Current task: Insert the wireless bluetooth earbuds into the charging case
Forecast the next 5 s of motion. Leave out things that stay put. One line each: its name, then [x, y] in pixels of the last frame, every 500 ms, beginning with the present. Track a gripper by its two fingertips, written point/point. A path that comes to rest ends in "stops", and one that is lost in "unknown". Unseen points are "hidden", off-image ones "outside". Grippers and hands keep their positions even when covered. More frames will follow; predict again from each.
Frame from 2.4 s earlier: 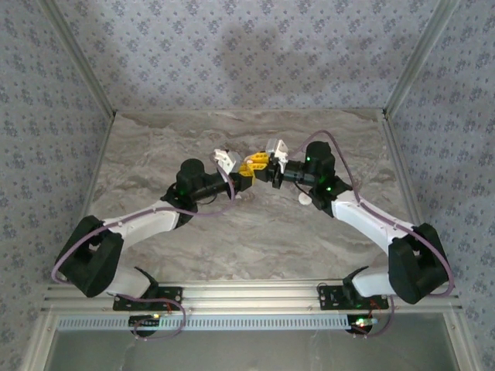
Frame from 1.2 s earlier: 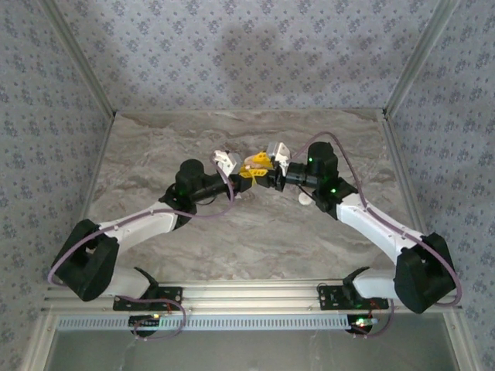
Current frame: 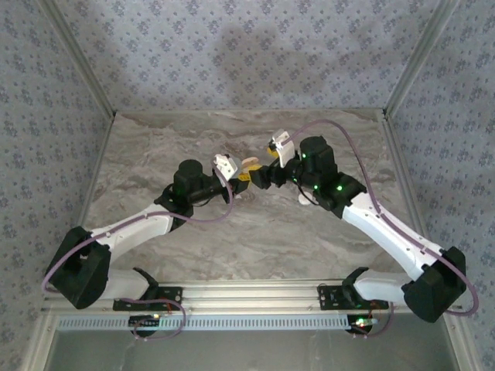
robot's right gripper: [249, 168]/[268, 152] [245, 168]/[263, 155] [247, 166]/[266, 153] [251, 162]/[269, 151] [255, 162]/[273, 151] [256, 163]/[275, 152] [257, 162]/[275, 152] [257, 161]/[276, 152] [257, 158]/[275, 150] [261, 143]/[275, 142] [257, 153]/[266, 161]

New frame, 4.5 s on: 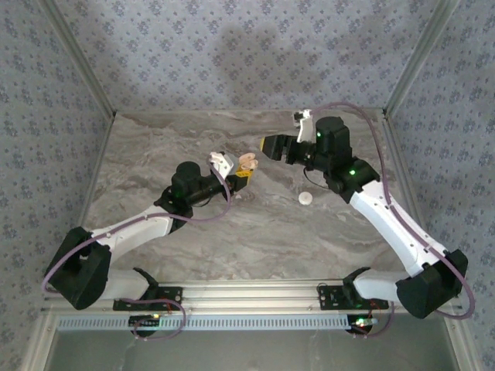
pink charging case: [247, 162] [247, 162] [247, 162] [247, 161] [247, 161] [247, 164] [247, 169] [250, 178] [253, 199] [251, 202] [251, 203]
pink earbud: [254, 163] [254, 163] hidden hidden hidden hidden [260, 166] [266, 175] hidden hidden hidden
robot's left gripper: [247, 167]/[251, 171] [248, 167]/[251, 171] [248, 167]/[251, 171] [247, 167]/[251, 171] [247, 167]/[250, 171] [246, 166]/[250, 170] [247, 173]/[250, 178] [248, 186]/[250, 191] [249, 205]/[250, 210] [249, 208]/[249, 212] [249, 210]/[249, 214]
robot's right gripper: [262, 142]/[275, 143] [257, 155]/[266, 163] [251, 163]/[259, 170] [250, 164]/[256, 169] [250, 165]/[255, 169] [251, 165]/[254, 168] [261, 168]/[264, 169] [271, 178]/[274, 175] [262, 190]/[263, 185] [261, 198]/[260, 194] [256, 200]/[255, 196]

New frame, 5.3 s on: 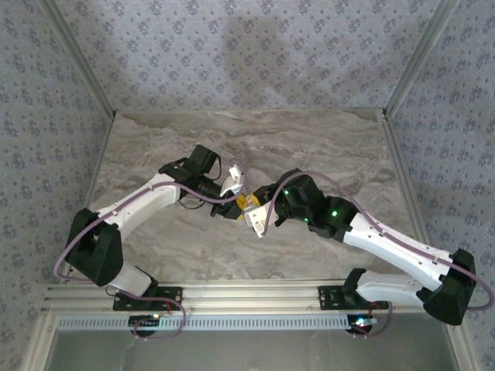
robot's right gripper: [254, 200]/[253, 196] [254, 203]/[252, 200] [252, 205]/[250, 203] [251, 205]/[250, 204] [252, 205]/[251, 204] [252, 204]/[251, 203] [252, 205]/[251, 203] [251, 207]/[251, 206] stops

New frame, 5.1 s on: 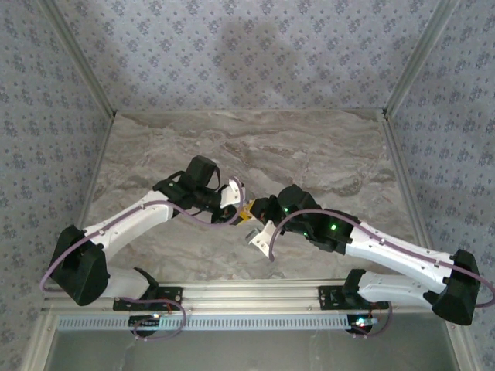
pink charging case: [251, 209] [250, 208] [245, 203] [241, 199] [232, 193] [230, 193] stops
pink earbud: hidden hidden hidden [258, 193] [269, 224] [273, 233] [276, 242] stops
robot's left gripper: [248, 213]/[248, 218] [248, 211]/[248, 216] [245, 204]/[246, 209] [235, 202]/[237, 206] [226, 196]/[229, 201] [224, 196]/[226, 201] stops
robot's right gripper: [252, 210]/[250, 208] [248, 206]/[246, 204] [246, 203]/[245, 201] [263, 192]/[262, 189] [273, 219]/[272, 216] [276, 235]/[275, 233] [279, 241]/[278, 238] [278, 241]/[274, 233] [267, 219]/[276, 215] [277, 238]/[288, 241] [276, 239]/[284, 243]

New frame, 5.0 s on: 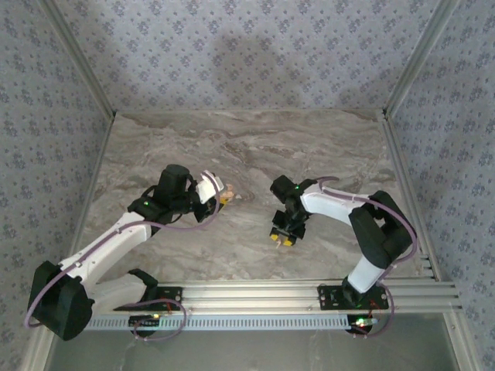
pink charging case: [227, 192] [227, 192] [231, 193] [236, 192] [242, 191] [242, 187] stops
pink earbud: [278, 243] [279, 243] [277, 221] hidden hidden hidden hidden hidden [243, 187] stops
robot's left gripper: [222, 196]/[224, 201] [222, 196]/[224, 201] [225, 199]/[228, 204] [239, 197]/[241, 202] [242, 195]/[244, 200] [244, 190]/[246, 195] [244, 188]/[246, 193] [244, 190]/[246, 194] stops
robot's right gripper: [276, 239]/[284, 243] [277, 240]/[283, 242] [277, 218]/[282, 219] [267, 181]/[271, 181] [246, 182]/[249, 181] [241, 182]/[244, 181] [240, 182]/[243, 181] [240, 185]/[243, 183] [242, 186]/[245, 184] [245, 191]/[248, 187] [244, 190]/[247, 185]

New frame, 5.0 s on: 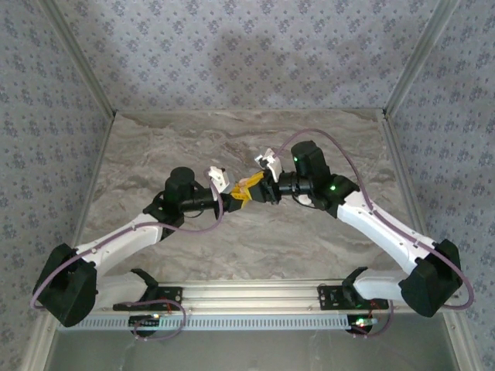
pink charging case: [244, 185] [244, 184] [245, 181] [244, 179] [240, 176] [236, 173] [235, 173] [235, 174] [242, 175] [250, 175] [256, 169]
pink earbud: [243, 189] [245, 188] [252, 201] [268, 231] [289, 232] [309, 233] [312, 233] [312, 233] hidden hidden hidden
robot's left gripper: [247, 191]/[249, 196] [247, 189]/[249, 194] [245, 185]/[248, 190] [243, 184]/[245, 188] [235, 178]/[237, 182] [233, 178]/[236, 182] [233, 179]/[236, 183] [233, 179]/[236, 183] [233, 180]/[236, 184] [249, 181]/[251, 185] [258, 174]/[260, 178]
robot's right gripper: [244, 190]/[247, 185] [244, 190]/[249, 182] [252, 181]/[256, 177] [259, 189]/[264, 189] [290, 211]/[301, 214] [305, 226]/[315, 226] [306, 230]/[315, 230] [308, 232]/[315, 232] [307, 221]/[312, 221] [287, 164]/[291, 163] [259, 164]/[261, 162]

